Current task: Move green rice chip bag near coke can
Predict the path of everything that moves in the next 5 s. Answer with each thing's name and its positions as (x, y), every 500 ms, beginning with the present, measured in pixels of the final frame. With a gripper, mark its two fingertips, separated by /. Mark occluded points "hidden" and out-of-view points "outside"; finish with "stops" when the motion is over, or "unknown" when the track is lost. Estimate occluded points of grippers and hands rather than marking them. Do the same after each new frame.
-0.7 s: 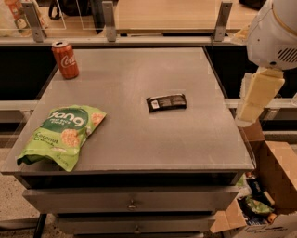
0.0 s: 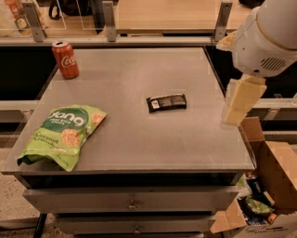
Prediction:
robot gripper: (217, 46)/(228, 127) (170, 51)/(184, 131) (124, 61)/(141, 140) (124, 60)/(141, 140) (114, 67)/(131, 148) (94, 83)/(111, 166) (75, 94)/(93, 178) (69, 101)/(86, 182) (65, 109)/(77, 182) (60, 118)/(68, 176) (60, 121)/(64, 166)

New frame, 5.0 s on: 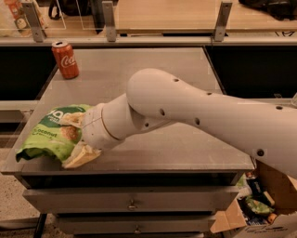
green rice chip bag: (60, 132) (62, 129) (67, 124) (68, 119) (69, 113) (78, 99) (85, 91) (91, 85) (92, 81) (92, 77) (90, 79)
robot gripper: (60, 121)/(64, 166) (66, 117)/(68, 150) (74, 109)/(76, 134) (73, 103)/(75, 127) (71, 98)/(75, 120) (79, 85)/(83, 105) (87, 77)/(90, 96) (92, 72)/(95, 90) (94, 69)/(97, 86) (94, 66)/(96, 83) (91, 64)/(93, 87)

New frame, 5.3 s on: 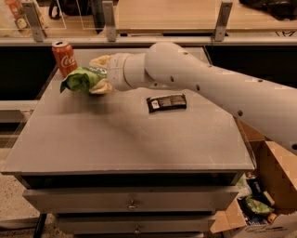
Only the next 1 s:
green rice chip bag: (88, 80) (87, 87) (87, 87)
robot gripper: (90, 63)/(90, 91) (93, 44)/(95, 104) (101, 33)/(103, 105)

